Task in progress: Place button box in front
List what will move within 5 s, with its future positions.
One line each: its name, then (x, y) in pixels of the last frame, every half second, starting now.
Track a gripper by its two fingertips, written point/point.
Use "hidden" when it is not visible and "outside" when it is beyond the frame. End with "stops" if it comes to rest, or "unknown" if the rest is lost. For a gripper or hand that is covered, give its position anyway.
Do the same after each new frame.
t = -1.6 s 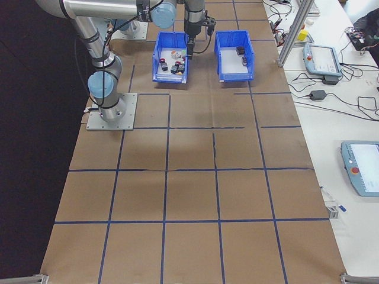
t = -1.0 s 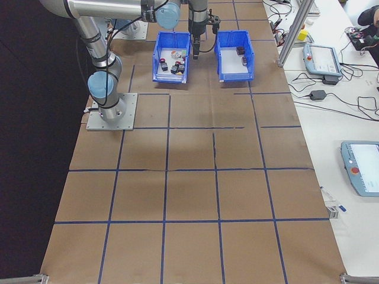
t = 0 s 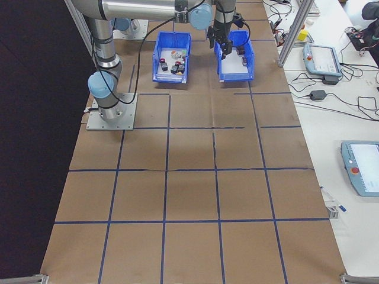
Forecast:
blue bin with buttons: (172, 57) (172, 57) (172, 57) (172, 57) (172, 57) (172, 57) (172, 57) (172, 57) (172, 57) (173, 57) (185, 52)
blue bin with two dark parts: (235, 56) (235, 56) (235, 56) (235, 56) (235, 56) (235, 56) (235, 56) (235, 56) (243, 56) (251, 58) (252, 72)
robot's left gripper: outside/(184, 3) (171, 6)/(178, 13) (157, 17)/(169, 20) (148, 22)/(162, 24) (147, 29)/(161, 29) (147, 35)/(161, 35) (150, 39)/(163, 40) (150, 43)/(164, 44) (152, 48)/(163, 50) (160, 52)/(160, 52) (166, 47)/(166, 47)
robot's right gripper: (212, 49)/(222, 59) (220, 48)/(233, 56) (221, 40)/(236, 45) (212, 35)/(227, 38) (211, 37)/(225, 38) (212, 45)/(226, 45) (215, 50)/(221, 51) (219, 51)/(221, 51) (225, 47)/(227, 47) (234, 50)/(236, 50) (238, 63)/(241, 62)

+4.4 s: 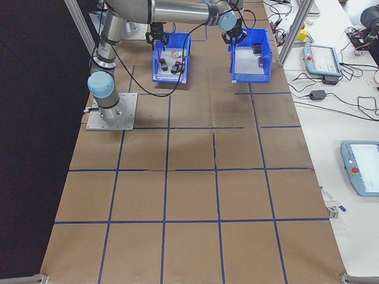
blue bin with buttons: (172, 57) (183, 53) (194, 48) (206, 44) (220, 48) (234, 52) (236, 54) stops
blue bin with two dark parts: (250, 56) (252, 70) (253, 83) (253, 95) (244, 98) (234, 101) (232, 102) (229, 101) (222, 99) (215, 97) (208, 93)
robot's left gripper: (159, 52)/(159, 52) (164, 48)/(164, 48) (178, 39)/(178, 39) (194, 38)/(194, 38) (213, 43)/(213, 43) (219, 50)/(220, 50) (213, 50)/(227, 46) (213, 46)/(227, 43) (201, 22)/(215, 23) outside outside
robot's right gripper: (233, 49)/(235, 49) (238, 61)/(240, 61) (238, 75)/(241, 75) (232, 88)/(234, 88) (217, 93)/(220, 93) (211, 93)/(213, 93) (209, 93)/(211, 93) (208, 93)/(211, 93) (208, 92)/(210, 92) (199, 90)/(201, 90) (189, 83)/(192, 83)

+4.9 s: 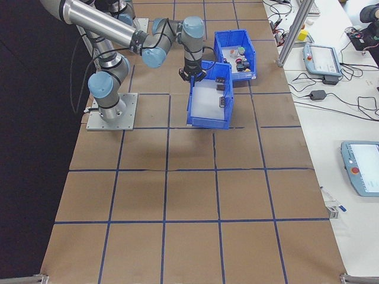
blue bin with two dark parts: (210, 95) (201, 87) (193, 80) (187, 72) (185, 66) stops
robot's left gripper: outside outside outside outside outside outside outside stops
robot's right gripper: (192, 86)/(194, 86) (183, 80)/(185, 80) (175, 74)/(177, 75) (171, 63)/(174, 63) (169, 57)/(172, 57) (164, 57)/(174, 56) (165, 56)/(179, 55) (166, 48)/(181, 47) (169, 48)/(185, 50) (183, 50)/(194, 56) (195, 48)/(199, 58)

